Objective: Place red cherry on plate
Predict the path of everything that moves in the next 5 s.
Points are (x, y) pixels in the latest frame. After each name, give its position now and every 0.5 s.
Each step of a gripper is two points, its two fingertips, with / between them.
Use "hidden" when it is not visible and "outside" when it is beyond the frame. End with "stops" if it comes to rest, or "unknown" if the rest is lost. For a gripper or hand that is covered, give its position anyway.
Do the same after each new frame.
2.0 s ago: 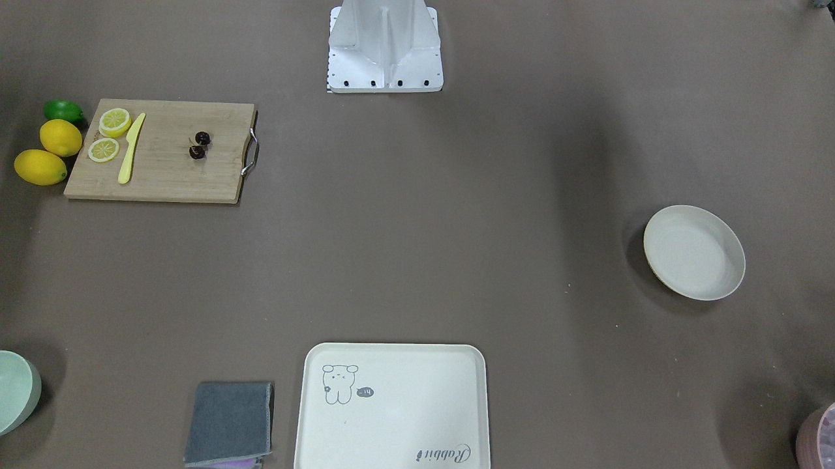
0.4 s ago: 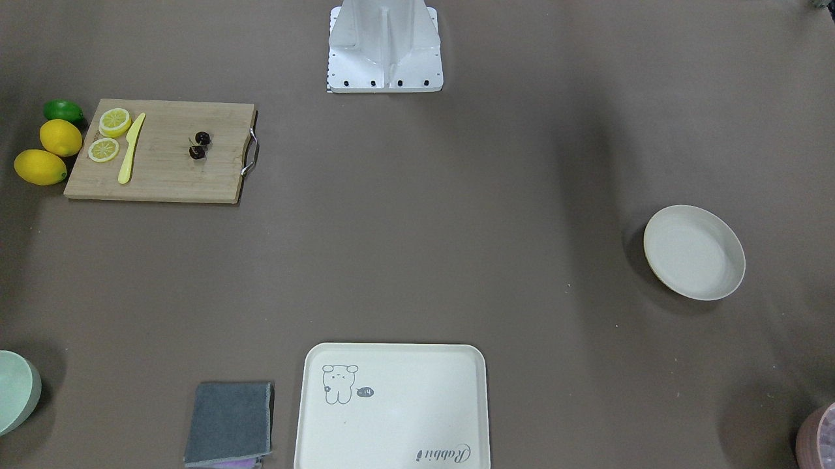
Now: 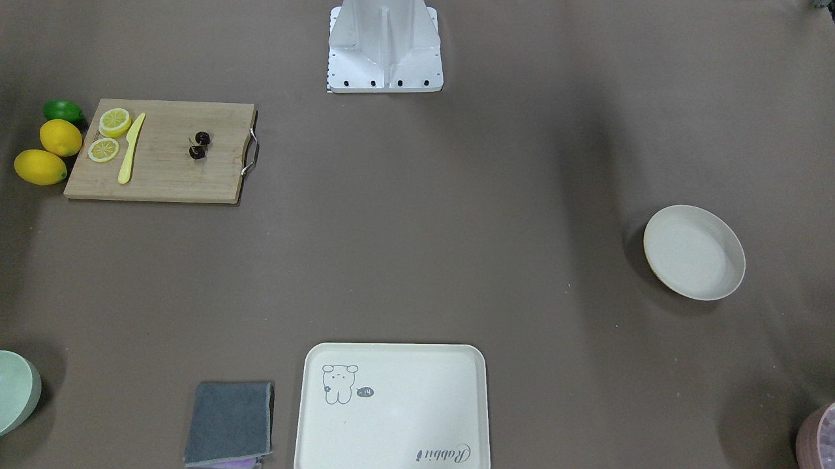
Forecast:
round cream plate: (694, 253) (694, 253) (694, 253) (694, 253) (694, 253) (693, 250) (692, 246) (683, 243) (644, 249) (604, 254) (546, 251)
robot's left gripper: outside outside outside (820, 239)/(777, 231) (763, 253)/(723, 243) (755, 253)/(720, 245) (744, 252)/(719, 247) (731, 253)/(727, 253) (770, 271)/(768, 271) (716, 274)/(714, 274) (571, 235)/(569, 235)

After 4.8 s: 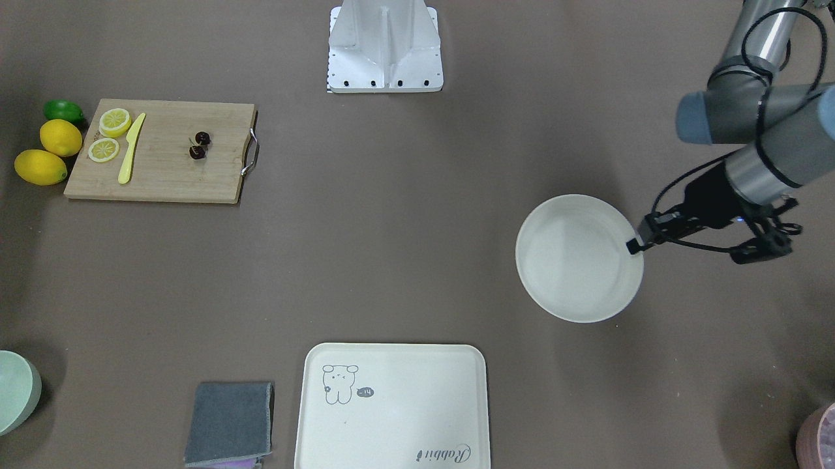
round cream plate: (579, 258) (489, 240) (400, 223) stops
dark red cherry: (202, 138) (202, 138) (202, 138) (202, 138) (202, 138) (202, 138) (203, 138) (204, 137) (204, 136) (228, 139) (275, 145)
dark red cherry: (197, 152) (197, 152) (197, 152) (197, 152) (197, 152) (197, 152) (198, 152) (199, 152) (200, 151) (224, 155) (271, 161)
robot's left gripper: (627, 249)/(625, 249) (497, 220)/(495, 220) (449, 214)/(447, 214) (444, 211)/(442, 211) (464, 212)/(434, 213) (510, 240)/(469, 241) (534, 255)/(491, 256) (538, 258)/(495, 258) (538, 258)/(495, 258) (540, 258)/(497, 259) (578, 271)/(533, 272)
robot's right gripper: outside outside outside (0, 203)/outside (160, 184)/(108, 193) (188, 163)/(142, 170) (200, 153)/(158, 154) (213, 147)/(175, 148) (202, 148)/(197, 148) (208, 145)/(206, 145) (266, 153)/(264, 154)

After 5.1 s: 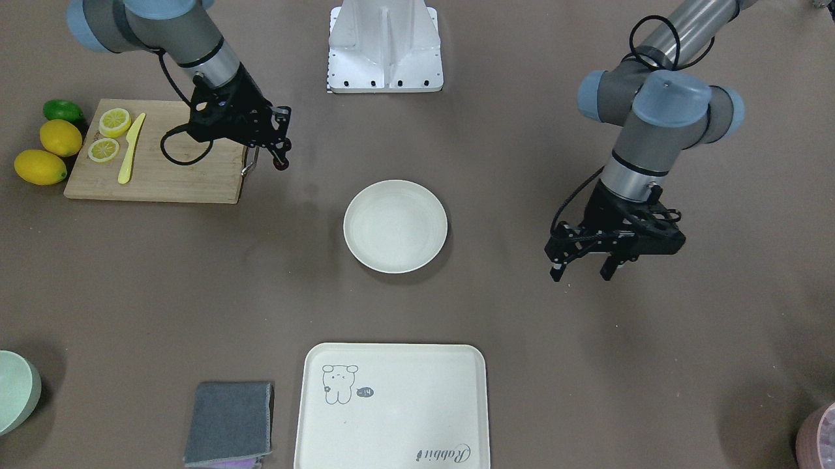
dark red cherry: (284, 146) (339, 181) (366, 202) (374, 213) (382, 225) (386, 231) stops
dark red cherry: (280, 163) (338, 190) (370, 207) (384, 219) (398, 230) (406, 236) stops
robot's left gripper: (599, 278)/(553, 278) (751, 294)/(698, 297) outside/(804, 275) outside outside outside outside outside outside stops
robot's right gripper: (283, 158)/(282, 158) (365, 196)/(364, 196) (395, 215)/(394, 215) (411, 212)/(399, 214) (406, 215)/(364, 220) (280, 198)/(227, 205) (105, 198)/(44, 208) outside outside outside outside

